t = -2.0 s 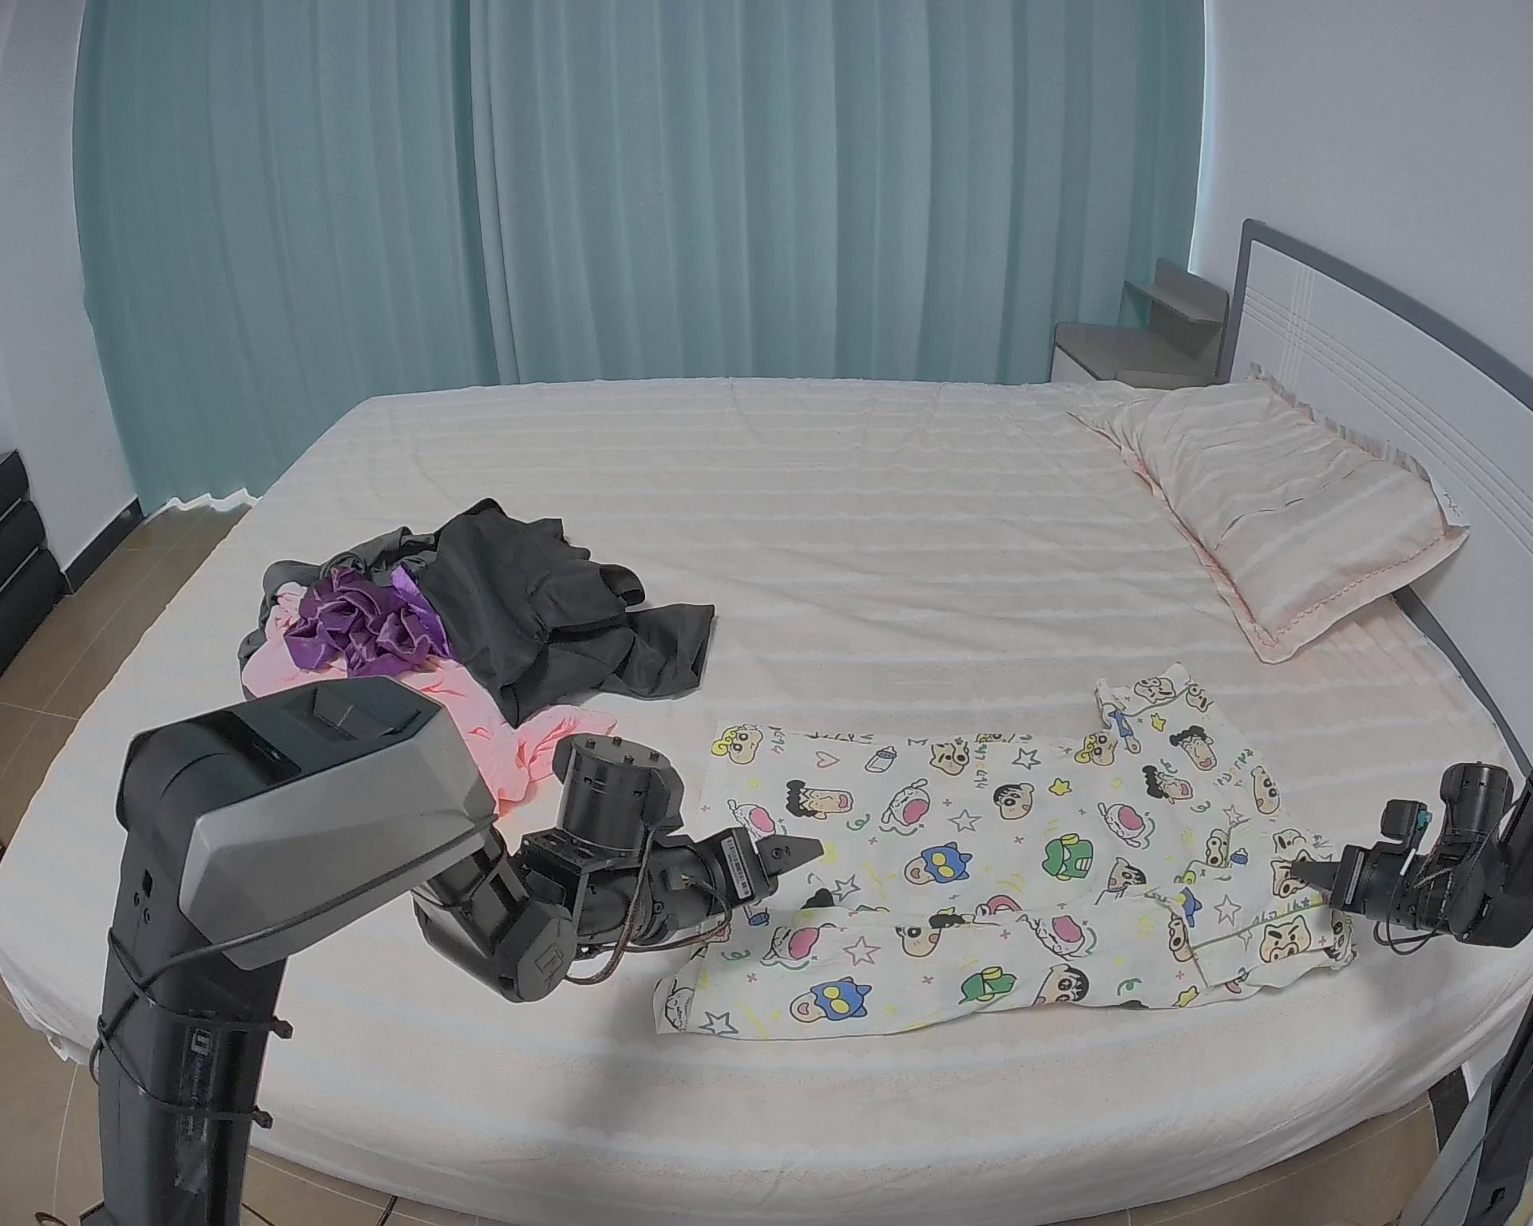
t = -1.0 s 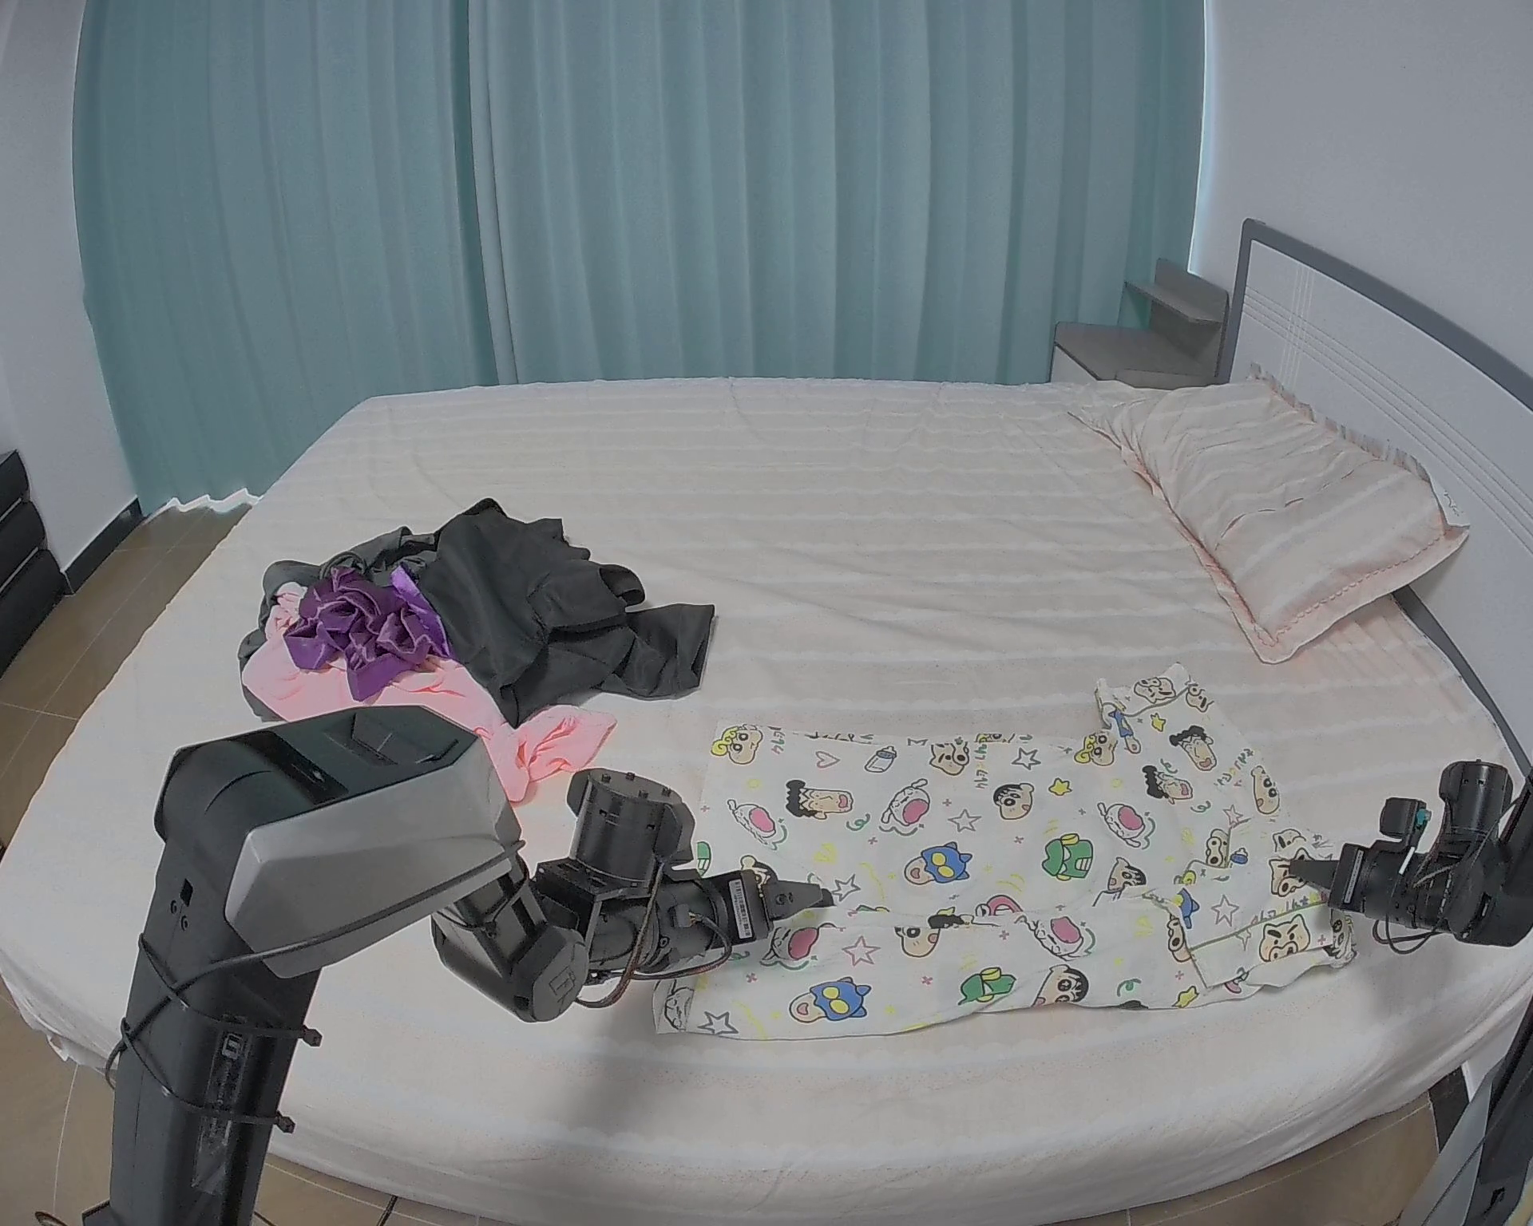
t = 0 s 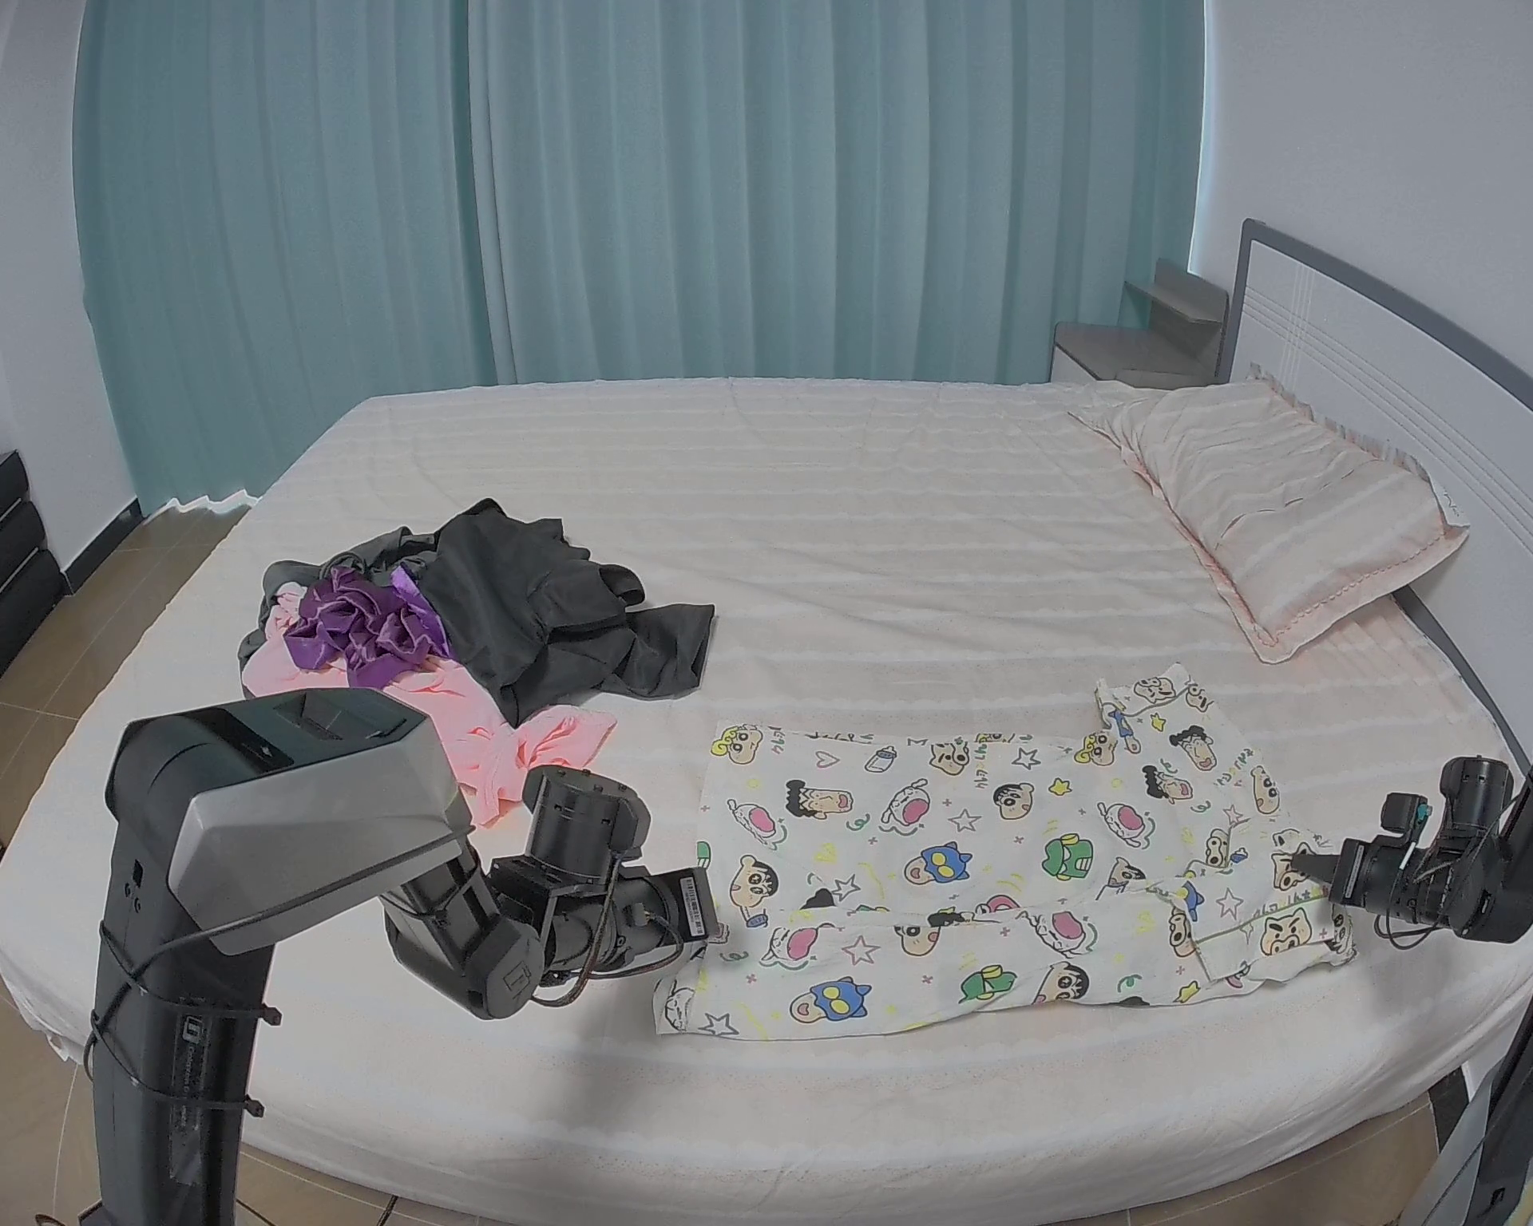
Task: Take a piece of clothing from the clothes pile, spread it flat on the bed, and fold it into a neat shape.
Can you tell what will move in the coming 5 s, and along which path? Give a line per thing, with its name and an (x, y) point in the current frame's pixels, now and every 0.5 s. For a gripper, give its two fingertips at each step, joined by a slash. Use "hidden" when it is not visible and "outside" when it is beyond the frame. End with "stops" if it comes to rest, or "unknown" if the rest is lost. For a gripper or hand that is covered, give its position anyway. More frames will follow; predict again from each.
robot's left gripper: (701, 898)/(706, 897) (693, 891)/(699, 890) (727, 901)/(735, 898) (696, 874)/(793, 866) (716, 908)/(811, 907) (721, 906)/(814, 907) (746, 914)/(752, 914) (725, 891)/(731, 890) (731, 903)/(831, 887) (749, 916)/(827, 905) (751, 908)/(756, 908)

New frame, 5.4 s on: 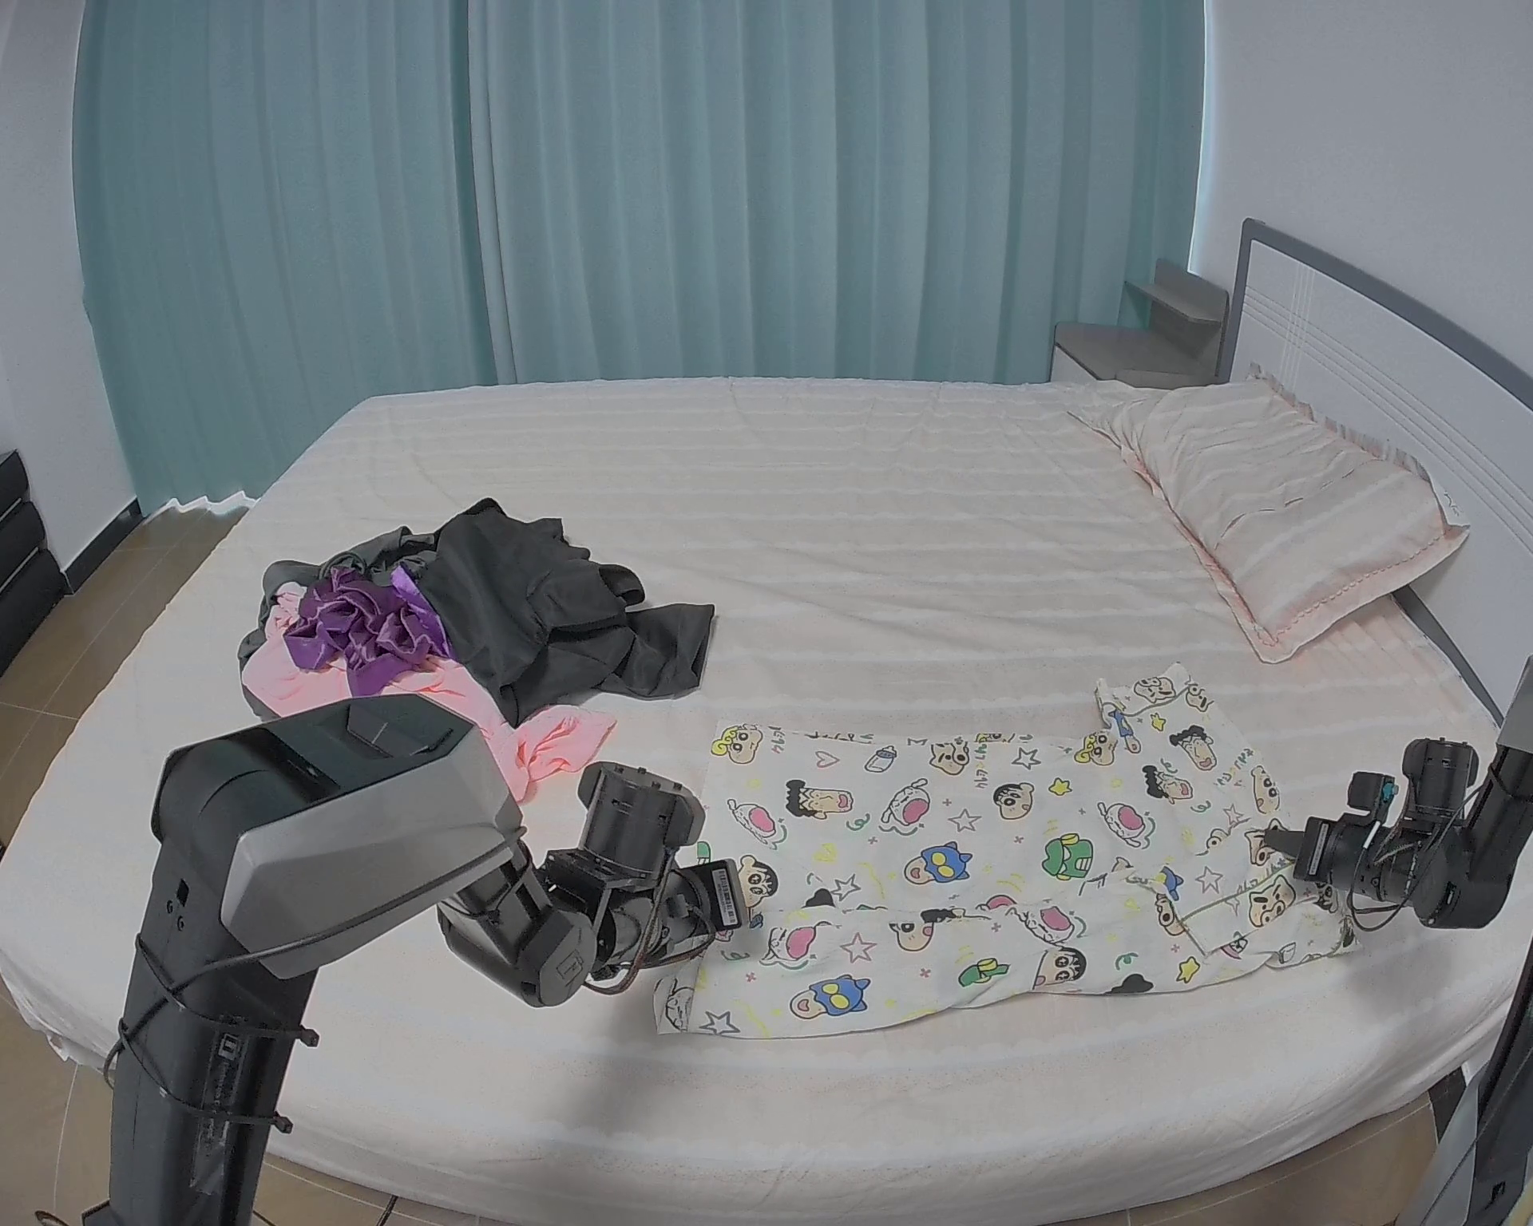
white cartoon-print shirt: (999, 867) (999, 867) (999, 867) (999, 867) (999, 867) (1004, 865) (966, 868) (910, 874) (896, 888) (894, 902) (892, 916)
robot's left gripper: (714, 890)/(718, 889) (665, 870)/(669, 869) (602, 864)/(605, 861) (581, 930)/(585, 926) (578, 949)/(581, 946) (589, 953)/(592, 949) (608, 962)/(611, 958) (609, 956)/(612, 952) (601, 968)/(623, 936) (571, 995)/(638, 899) (571, 982)/(636, 886)
robot's right gripper: (1268, 836)/(1270, 837) (1261, 824)/(1319, 836) (1271, 823)/(1321, 866) (1235, 858)/(1286, 911) (1233, 875)/(1287, 927) (1245, 808)/(1291, 880) (1227, 815)/(1274, 888) (1222, 821)/(1270, 893) (1211, 829)/(1261, 900) stops

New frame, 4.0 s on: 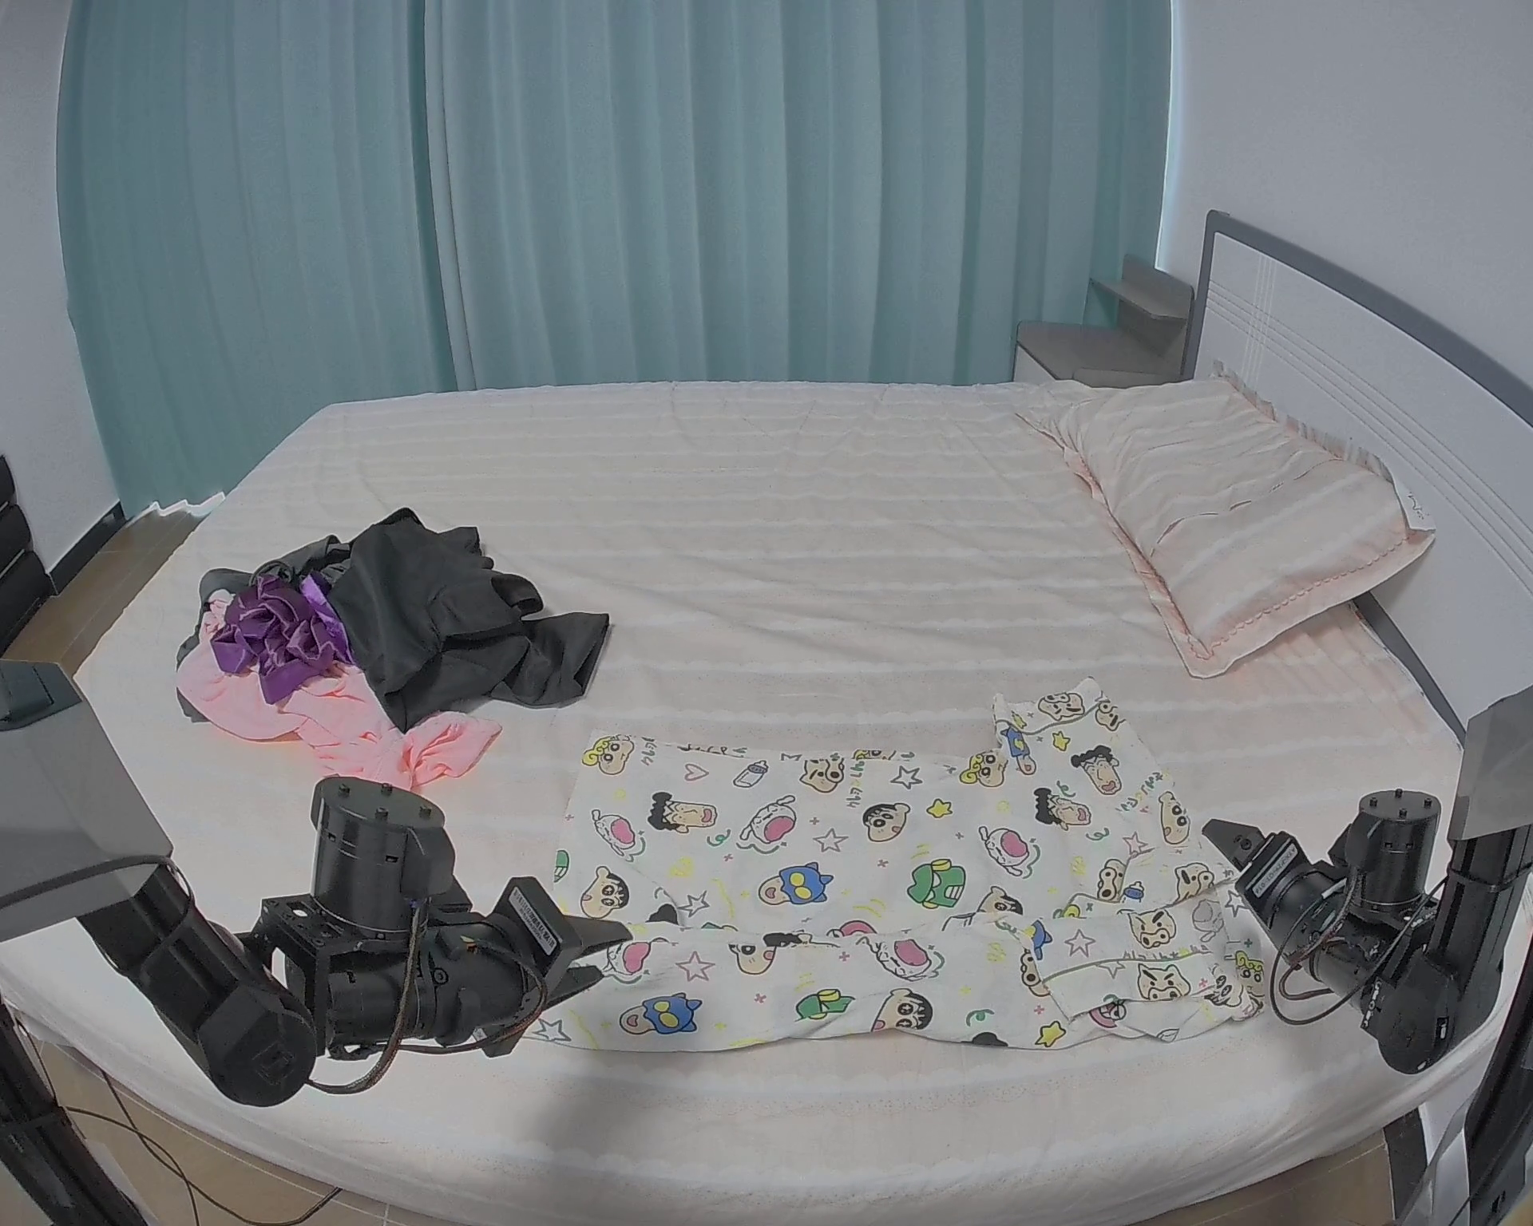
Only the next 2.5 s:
white cartoon-print shirt: (896, 888) (894, 902) (892, 916) stops
robot's left gripper: (601, 968)/(623, 936) (571, 995)/(638, 899) (571, 982)/(636, 886) (532, 811)/(598, 721) (541, 761)/(618, 702) (560, 805)/(636, 753)

